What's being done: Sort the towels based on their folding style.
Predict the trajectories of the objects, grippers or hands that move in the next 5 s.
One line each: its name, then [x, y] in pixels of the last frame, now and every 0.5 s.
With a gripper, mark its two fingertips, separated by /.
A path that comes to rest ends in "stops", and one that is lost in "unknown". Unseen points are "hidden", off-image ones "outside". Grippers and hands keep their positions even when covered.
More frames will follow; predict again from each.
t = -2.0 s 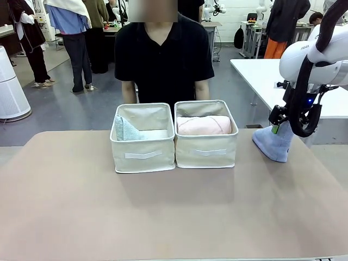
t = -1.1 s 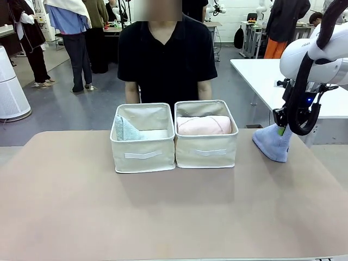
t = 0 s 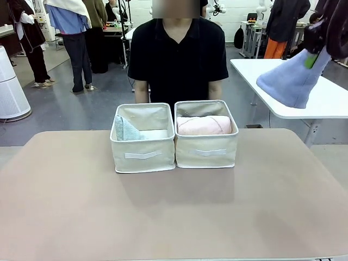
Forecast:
blue triangle-folded towel: [294, 79] [295, 78] [269, 73] [212, 76] [169, 92] [164, 105] [162, 105] [158, 104] [148, 100] [139, 107] [145, 109]
robot's right gripper: [312, 69]/[307, 69] [315, 65]/[309, 65] [308, 63]/[302, 64] [226, 52]/[223, 54] [179, 80]/[176, 83] [179, 92]/[177, 94] [178, 91]/[176, 94] [176, 88]/[174, 91] [162, 87]/[161, 89] [154, 93]/[153, 96] [157, 98]/[157, 100]

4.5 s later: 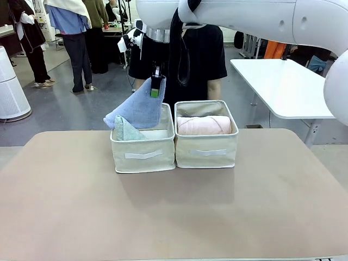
blue triangle-folded towel: [139, 107] [145, 109] [151, 112] [152, 116] [151, 121] [150, 124] [150, 125] [150, 126] [151, 129] [152, 130] [153, 131]
robot's right gripper: [154, 93]/[153, 96] [157, 98]/[157, 100] [165, 98]/[164, 100] [164, 101]/[164, 103] [162, 109]/[161, 111] [159, 110]/[159, 113] [159, 111]/[159, 114] [159, 114]/[159, 116] [159, 122]/[159, 124] [159, 126]/[159, 128] [160, 128]/[160, 130]

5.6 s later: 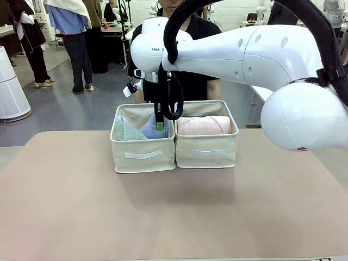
robot's right gripper: [160, 128]/[160, 130] [160, 124]/[159, 131] [159, 120]/[159, 130] [159, 120]/[159, 130] [159, 116]/[159, 127] [158, 107]/[158, 118] [158, 105]/[158, 117] [181, 92]/[177, 104] [223, 85]/[214, 96] [243, 96]/[234, 108] [243, 94]/[233, 106]

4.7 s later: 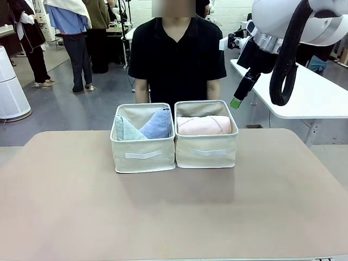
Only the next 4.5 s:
robot's right gripper: [243, 95]/[233, 107] [243, 94]/[233, 106] [272, 81]/[267, 89] [335, 28]/[344, 23] outside outside outside stops

